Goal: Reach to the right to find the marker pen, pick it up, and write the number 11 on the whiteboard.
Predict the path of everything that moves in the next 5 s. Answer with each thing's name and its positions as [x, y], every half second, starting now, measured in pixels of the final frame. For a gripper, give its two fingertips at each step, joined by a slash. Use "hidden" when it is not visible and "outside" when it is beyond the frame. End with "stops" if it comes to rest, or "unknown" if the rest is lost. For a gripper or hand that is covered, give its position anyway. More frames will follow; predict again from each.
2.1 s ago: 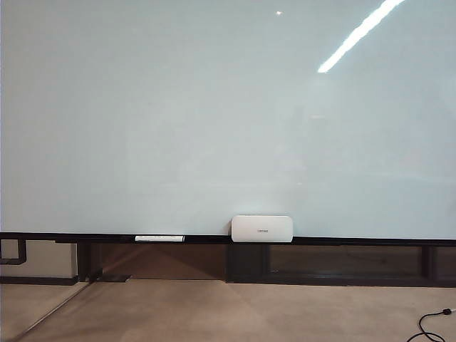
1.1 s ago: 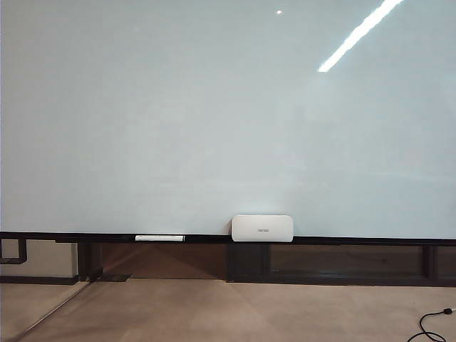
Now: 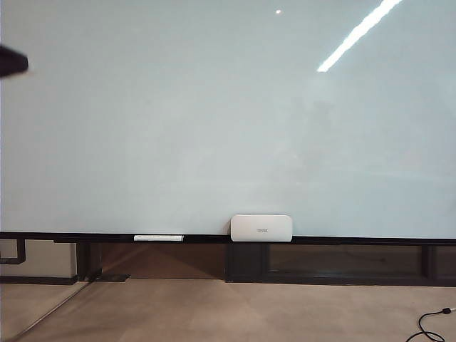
robot's left gripper: [21, 62]/[21, 62] [67, 91]/[67, 91] [123, 78]/[123, 78] [133, 8]/[133, 8] [143, 25]/[143, 25] [154, 68]/[154, 68] [170, 96]/[170, 96] [184, 101]/[184, 101] [188, 122]/[188, 122] [188, 114]/[188, 114] [189, 110]/[189, 110]

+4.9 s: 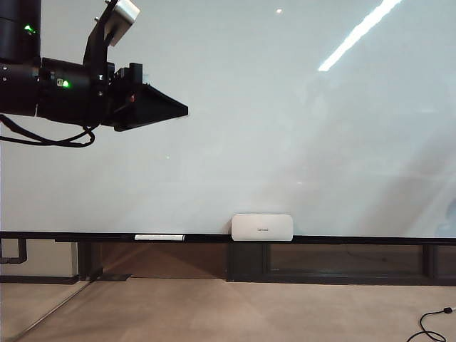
robot's left gripper: [189, 110]/[189, 110] [189, 111]/[189, 111] [188, 120]/[188, 120] [187, 124]/[187, 124] [186, 125]/[186, 125] [185, 126]/[185, 126] [184, 129]/[184, 129] [184, 130]/[184, 130] [181, 137]/[181, 137] stops

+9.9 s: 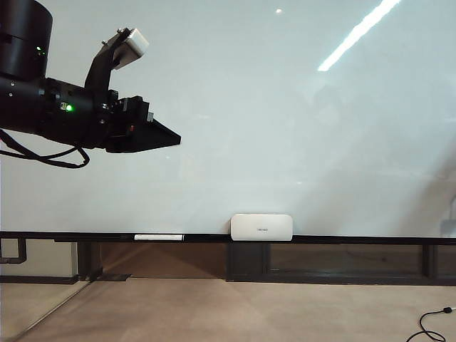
white marker pen with black tip: hidden hidden hidden hidden hidden hidden [446, 69] [340, 35] [281, 12] [252, 6] [250, 4]
robot's left gripper: [181, 140]/[181, 140] [181, 140]/[181, 140] [181, 140]/[181, 140] [181, 139]/[181, 139] [181, 139]/[181, 139] [208, 98]/[208, 98] [177, 63]/[177, 63] outside outside outside outside
robot's right gripper: outside outside outside outside outside outside outside [335, 34]/[341, 36] [278, 9]/[283, 12] outside/[264, 1] outside/[262, 2]

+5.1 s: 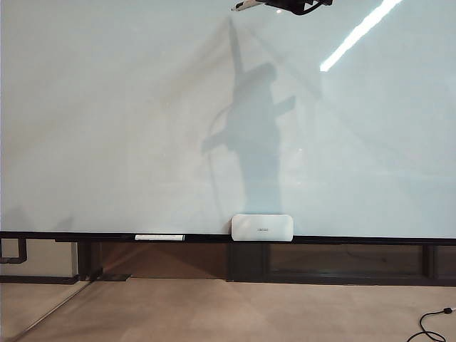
white marker pen with black tip: [250, 4] [254, 7] [254, 15] [252, 36] [253, 44] [263, 33] [269, 11] [286, 3] [287, 4] [285, 14] [286, 42]
robot's right gripper: outside/[262, 2] [262, 4]/[267, 6] [262, 16]/[267, 18] [260, 40]/[265, 42] [259, 58]/[264, 59] [272, 23]/[277, 24] [278, 5]/[283, 7] outside outside [292, 10]/[298, 11] [292, 38]/[297, 39]

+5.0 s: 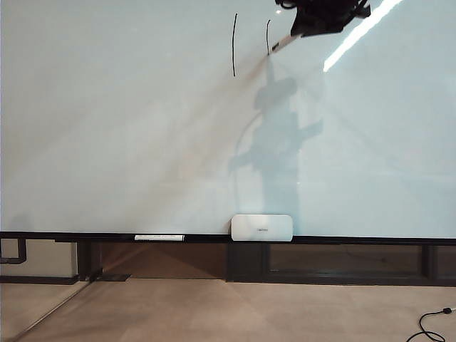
white marker pen with black tip: [286, 41] [287, 66] [281, 70] [282, 61] [283, 24] [289, 16] hidden hidden [389, 8] [411, 12] [437, 41]
robot's right gripper: [292, 37]/[297, 38] [291, 60]/[296, 61] [287, 65]/[292, 66] [290, 52]/[295, 52] [292, 9]/[297, 10] outside outside outside outside outside outside

